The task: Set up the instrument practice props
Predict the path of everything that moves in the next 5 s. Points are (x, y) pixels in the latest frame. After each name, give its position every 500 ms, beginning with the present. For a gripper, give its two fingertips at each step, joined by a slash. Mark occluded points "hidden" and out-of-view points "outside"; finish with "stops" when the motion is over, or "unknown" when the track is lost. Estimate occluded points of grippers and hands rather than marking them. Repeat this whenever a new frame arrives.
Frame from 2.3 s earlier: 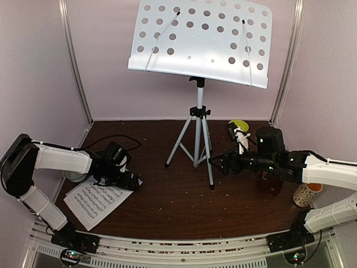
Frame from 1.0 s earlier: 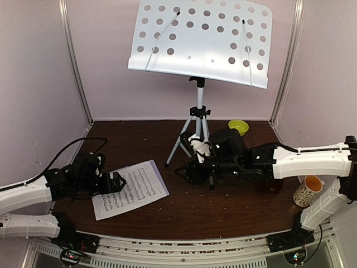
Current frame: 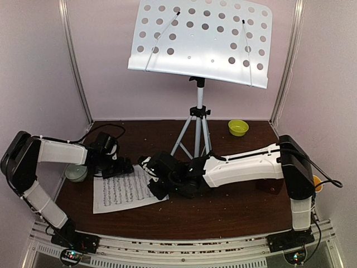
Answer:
white sheet music page: (129, 186) (129, 186) (132, 184) (136, 180) (139, 175) (139, 171) (133, 180) (135, 181) stops
purple sheet music page: (131, 186) (131, 186) (133, 184) (137, 181) (139, 177) (137, 175) (130, 186) (132, 185) (133, 185) (137, 184) (137, 184)
left gripper: (133, 171)/(133, 168) (116, 175)/(116, 172) (113, 178)/(112, 175) (116, 180)/(115, 177) (118, 174)/(118, 172) (119, 165)/(118, 163) (112, 177)/(111, 175) (111, 182)/(110, 180) (109, 187)/(109, 185) (113, 186)/(112, 184) (112, 188)/(112, 186)
right gripper: (158, 198)/(156, 195) (158, 196)/(156, 194) (158, 195)/(156, 192) (158, 193)/(155, 191) (153, 190)/(150, 187) (147, 186)/(144, 184) (149, 186)/(146, 183) stops

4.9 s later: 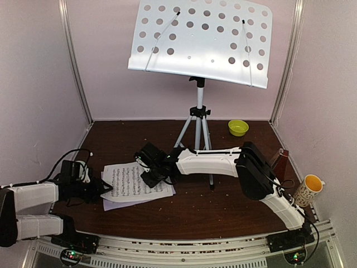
white sheet music page: (136, 181) (131, 173) (125, 164) (125, 161) (130, 163) (151, 170) (158, 165) (166, 154) (183, 121) (207, 75) (228, 32)
left gripper: (113, 189)/(112, 187) (110, 172)/(110, 170) (107, 154)/(107, 152) (110, 150)/(110, 147) (115, 157)/(116, 155) (121, 165)/(122, 162) (116, 154)/(117, 151) (113, 137)/(109, 122) (121, 105)/(116, 89) (136, 66)/(133, 57) (151, 30)/(150, 26)
right gripper: (150, 187)/(147, 184) (147, 174)/(145, 172) (143, 161)/(143, 159) (157, 156)/(160, 148) (171, 160)/(178, 141) (180, 170)/(184, 164) (185, 163)/(188, 161) (190, 154)/(193, 152) (207, 121)/(210, 119) (231, 73)/(234, 72) (254, 29)/(256, 27)

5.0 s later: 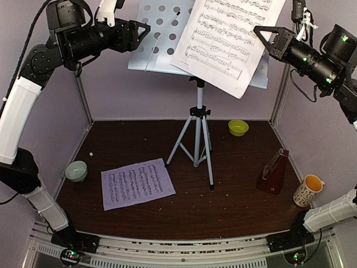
white sheet music page: (229, 32) (225, 30) (222, 28) (222, 28) (220, 27) (217, 26) (214, 25) (208, 24) (192, 25) (181, 27) (174, 29)
left gripper: (150, 30)/(149, 26) (159, 30)/(159, 27) (168, 30)/(167, 27) (171, 32)/(170, 29) (171, 35)/(171, 31) (168, 36)/(169, 30) (166, 36)/(166, 28) (164, 36)/(165, 26) (164, 34)/(166, 26) stops
right gripper: (254, 29)/(257, 27) (251, 28)/(254, 27) (248, 27)/(251, 26) (247, 27)/(250, 26) (246, 26)/(249, 25) (242, 24)/(245, 23) (239, 22)/(242, 21) (233, 19)/(236, 18) (216, 14)/(219, 13) (203, 14)/(206, 13) (193, 16)/(197, 15)

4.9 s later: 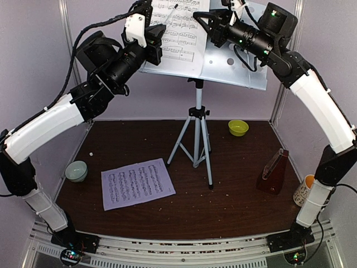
white sheet music page: (173, 29) (175, 30) (176, 31) (176, 31) (176, 31) (176, 31) (168, 30) (164, 29) stops
left gripper: (164, 32)/(166, 26) (164, 32)/(166, 26) (164, 32)/(166, 26) (164, 32)/(166, 26) (164, 32)/(165, 25) (164, 32)/(165, 25) (164, 32)/(165, 25) (159, 18)/(146, 14) (140, 22)/(116, 19) (106, 68)/(86, 68) (128, 142)/(127, 138)
right gripper: (193, 15)/(196, 14) (195, 22)/(203, 18) (195, 26)/(208, 22) (191, 26)/(201, 23) (190, 31)/(200, 28) (190, 36)/(199, 34) (184, 34)/(193, 32) (182, 37)/(191, 35) (188, 37)/(200, 34) (190, 69)/(210, 60) (173, 162)/(188, 139)

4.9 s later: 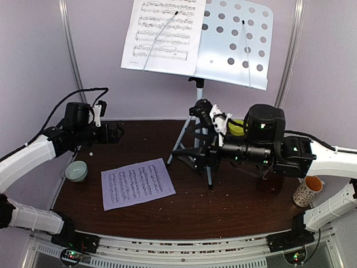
purple sheet music page: (137, 184) (137, 184) (137, 184) (136, 187) (135, 195) (135, 197) (135, 197) (136, 197) (147, 198) (164, 202) (165, 202)
left gripper: (124, 133)/(123, 130) (138, 156)/(137, 152) (146, 159)/(146, 154) (147, 163)/(147, 158) (140, 170)/(140, 166) (134, 168)/(134, 165) (132, 174)/(132, 171) (132, 178)/(132, 175) (135, 180)/(135, 177) (140, 181)/(141, 178) (146, 177)/(146, 174)
right gripper: (172, 153)/(189, 128) (174, 176)/(187, 156) (173, 176)/(187, 156) (173, 179)/(185, 161) (173, 189)/(179, 183) (172, 201)/(173, 197) (164, 210)/(160, 206) (165, 206)/(162, 202) (176, 199)/(173, 196) (185, 193)/(182, 189) (187, 195)/(183, 191)

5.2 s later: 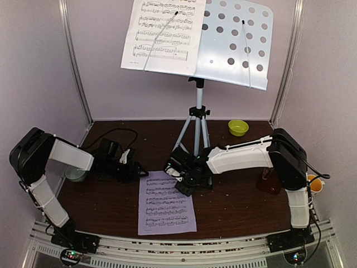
purple sheet music page: (166, 203) (166, 199) (168, 202) (170, 203) (170, 198) (168, 195) (169, 194) (173, 190) (184, 172) (197, 160) (206, 150)
left gripper: (148, 175)/(148, 173) (159, 173)/(159, 170) (160, 177)/(160, 174) (159, 181)/(159, 179) (158, 177)/(158, 174) (155, 174)/(155, 172) (155, 175)/(155, 173) (157, 177)/(157, 174) (152, 170)/(149, 162) (156, 165)/(148, 150) (165, 162)/(157, 142)
right gripper: (187, 195)/(184, 192) (187, 195)/(184, 192) (187, 195)/(184, 192) (186, 195)/(183, 192) (181, 179)/(183, 176) (185, 179)/(187, 176) (188, 179)/(189, 177) (190, 177)/(192, 175) (205, 168)/(208, 167) (222, 162)/(225, 160) (238, 152)/(240, 150)

